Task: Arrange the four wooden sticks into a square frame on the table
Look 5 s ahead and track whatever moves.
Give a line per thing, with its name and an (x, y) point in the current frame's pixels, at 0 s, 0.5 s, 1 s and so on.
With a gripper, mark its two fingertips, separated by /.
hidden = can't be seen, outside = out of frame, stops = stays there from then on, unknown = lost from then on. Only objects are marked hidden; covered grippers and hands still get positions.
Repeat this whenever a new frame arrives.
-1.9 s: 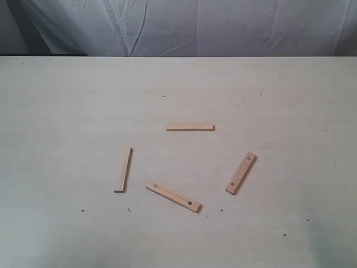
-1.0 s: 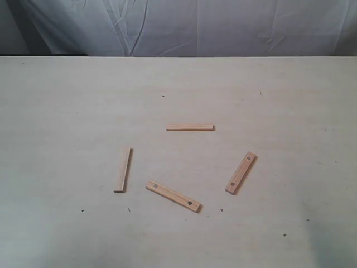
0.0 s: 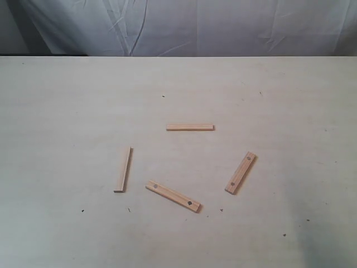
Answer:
wooden stick with two dots: (241, 173) (241, 173) (241, 173) (239, 171) (228, 162) (217, 152) (211, 145) (209, 142) stops
robot's left gripper: outside (63, 127)/(63, 127) (69, 129)/(70, 129) (96, 129)/(96, 129) (95, 125)/(95, 125) (95, 122)/(95, 122) (95, 121)/(96, 121) (96, 121)/(96, 121) (96, 121)/(96, 121) (97, 123)/(97, 123) (115, 159)/(127, 161)
robot's right gripper: outside (297, 127)/(298, 127) (234, 162)/(251, 169) (235, 175)/(251, 181) (219, 160)/(231, 161) (202, 146)/(212, 145) (207, 147)/(217, 147) (205, 144)/(215, 144) (201, 143)/(218, 145) (203, 128)/(219, 132) (226, 110)/(241, 114)

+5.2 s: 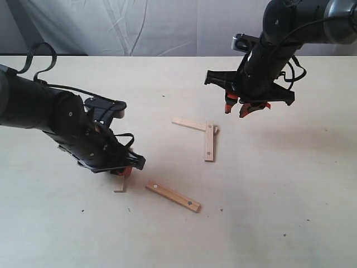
wooden stick with two dots: (209, 141) (209, 141) (209, 141) (209, 141) (208, 144) (205, 147) stops
plain wooden stick: (123, 170) (122, 154) (147, 141) (173, 128) (176, 132) (177, 133) hidden hidden hidden hidden (177, 133)
wooden stick with two dots: (173, 196) (173, 196) (173, 196) (173, 196) (173, 196) (173, 196) (173, 196) (173, 196) (173, 196) (175, 187) (184, 144)
robot's left gripper: (110, 166)/(132, 172) (119, 156)/(128, 159) (165, 130)/(174, 132) (169, 129)/(179, 131) (172, 131)/(181, 134) (171, 132)/(181, 135) (149, 110)/(164, 118) (63, 81)/(83, 83) (64, 73)/(85, 74) (64, 69)/(85, 70) (65, 66)/(86, 66)
robot's right gripper: (225, 111)/(241, 115) (225, 111)/(241, 114) (237, 104)/(253, 108) (237, 101)/(252, 106) (237, 102)/(252, 106) (236, 102)/(251, 106) (232, 112)/(247, 114) (168, 177)/(180, 162) (158, 200)/(171, 178) (166, 206)/(173, 193) (178, 152)/(184, 144)

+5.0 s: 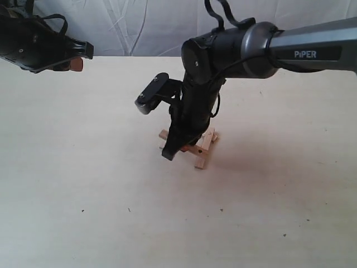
wooden stick with two dots: (184, 144) (180, 151) stops
robot's left gripper: (65, 66)/(86, 66) (65, 66)/(86, 66) (65, 66)/(86, 66) (65, 66)/(86, 66) (51, 67)/(51, 67) outside outside outside outside outside outside
robot's right gripper: (178, 152)/(184, 144) (176, 158)/(181, 150) (176, 157)/(182, 150) (170, 155)/(187, 140) (250, 104)/(251, 104) (331, 70)/(332, 70) outside outside outside stops

